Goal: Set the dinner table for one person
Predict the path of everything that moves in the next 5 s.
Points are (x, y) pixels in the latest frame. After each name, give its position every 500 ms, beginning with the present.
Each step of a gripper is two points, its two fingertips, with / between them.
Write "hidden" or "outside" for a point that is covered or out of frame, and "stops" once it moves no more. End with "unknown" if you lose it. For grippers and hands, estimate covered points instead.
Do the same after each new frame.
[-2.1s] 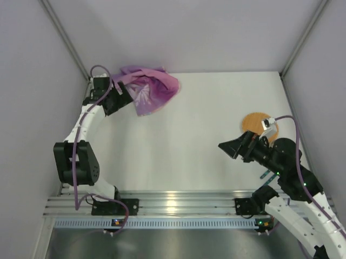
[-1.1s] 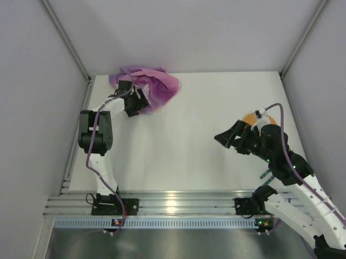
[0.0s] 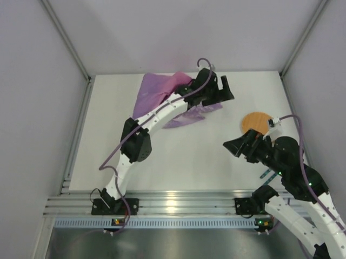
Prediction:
purple printed cloth placemat: (173, 101) (175, 103) (173, 103) (171, 103) (170, 103) (171, 103) (174, 109) (178, 120) (179, 132) stops
robot's left gripper: (214, 101)/(231, 97) (154, 110)/(172, 105) (123, 129)/(138, 122) (124, 132)/(138, 124) (124, 136)/(137, 129) (135, 130)/(142, 126) (135, 129)/(135, 129) (119, 136)/(119, 136) (112, 152)/(126, 140) (109, 153)/(124, 141) (109, 153)/(124, 142)
robot's right gripper: (224, 143)/(238, 147) (208, 137)/(225, 143) (193, 108)/(210, 111) (196, 123)/(212, 123) (201, 121)/(206, 120) (203, 121)/(203, 121) (210, 126)/(211, 126) (232, 151)/(232, 151) (234, 156)/(253, 163) (244, 131)/(263, 139) (268, 118)/(278, 133)

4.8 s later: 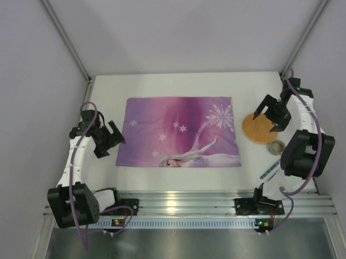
round orange woven plate: (260, 128) (260, 128) (259, 127) (254, 119) (242, 116) (199, 112) (176, 124) (174, 130) stops
robot's left gripper: (109, 153)/(124, 143) (109, 151)/(124, 141) (110, 151)/(125, 141) (110, 151)/(125, 141) (110, 151)/(125, 141) (111, 150)/(126, 140) (111, 149)/(126, 139) (111, 148)/(126, 139) (113, 148)/(129, 139) (115, 148)/(131, 139) (117, 148)/(133, 140)
robot's right gripper: (254, 119)/(270, 131) (274, 120)/(284, 135) (270, 121)/(277, 134) (268, 123)/(268, 125) (258, 117)/(258, 117) (228, 99)/(228, 99) (186, 119)/(186, 119) (188, 125)/(189, 126) (191, 121)/(202, 126) (270, 126)/(280, 138) (285, 150)/(294, 160)

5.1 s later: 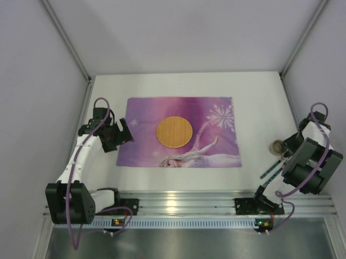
small beige cup: (277, 147) (279, 147) (253, 123) (214, 100) (208, 104) stops
spoon with teal handle: (276, 164) (277, 165) (277, 165) (277, 165) (277, 165) (277, 165) (277, 165) (277, 165) (277, 165) (275, 162) (261, 150)
robot's left gripper: (117, 148)/(133, 140) (118, 148)/(134, 141) (119, 148)/(135, 141) (116, 148)/(133, 140) (116, 147)/(133, 140) (118, 148)/(135, 141) (122, 149)/(139, 143) (128, 149)/(145, 145) stops
robot's right gripper: (284, 153)/(292, 162) (284, 153)/(285, 154) (263, 127)/(264, 127) (212, 106)/(213, 107) (207, 106)/(215, 110) (232, 107)/(245, 114) (270, 151)/(280, 161) (276, 161)/(284, 170) (280, 162)/(284, 167) (278, 158)/(281, 161) (266, 147)/(267, 147)

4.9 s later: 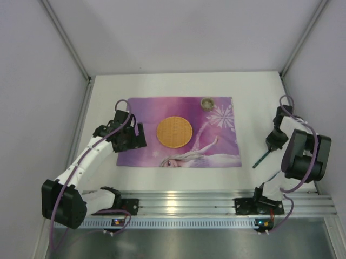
spoon with teal handle: (267, 154) (221, 126) (210, 132) (204, 137) stops
fork with teal handle: (279, 173) hidden hidden (279, 173) hidden (279, 173) (279, 173) (274, 170) (261, 133) (224, 120) (221, 122)
robot's left gripper: (127, 149)/(145, 145) (125, 148)/(143, 144) (123, 147)/(141, 143) (123, 147)/(141, 142) (123, 147)/(142, 143) (125, 148)/(143, 144) (126, 149)/(144, 145) (125, 149)/(144, 145) (130, 136)/(148, 132) (167, 106)/(187, 110) (197, 122)/(215, 134)
robot's right gripper: (271, 150)/(272, 151) (223, 117)/(224, 117) (203, 130)/(204, 130) (202, 133)/(207, 133) (230, 124)/(246, 130) (269, 159)/(281, 170) (273, 166)/(282, 178) (274, 171)/(275, 172) (265, 135)/(266, 135) (226, 117)/(227, 117) (222, 118)/(223, 118)

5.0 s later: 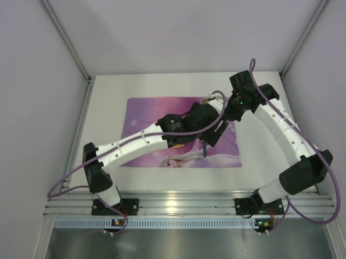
fork with teal handle: (221, 122) hidden hidden hidden hidden hidden hidden (136, 131) (136, 131) (137, 133) (142, 140)
robot's left gripper: (198, 122)/(216, 135) (201, 131)/(212, 140) (200, 136)/(203, 138) (187, 137)/(189, 138) (138, 132)/(141, 132) (136, 132)/(139, 132) (127, 142)/(142, 142) (127, 138)/(142, 138) (127, 134)/(142, 132) (125, 132)/(140, 129) (125, 131)/(140, 128)
robot's right gripper: (222, 118)/(222, 118) (213, 122)/(213, 122) (206, 123)/(215, 129) (198, 110)/(217, 119) (216, 115)/(235, 125) (217, 124)/(235, 134) (217, 129)/(235, 139) (218, 155)/(229, 160) (219, 163)/(219, 163) (224, 163)/(224, 163) (233, 163)/(233, 163)

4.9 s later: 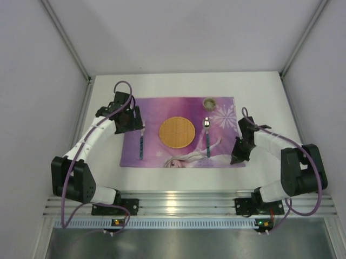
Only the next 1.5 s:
robot's left gripper: (125, 131)/(140, 128) (120, 124)/(137, 120) (120, 117)/(139, 114) (120, 114)/(139, 111)
robot's right gripper: (232, 163)/(233, 163) (228, 136)/(246, 143) (236, 134)/(253, 135) (235, 130)/(252, 132)

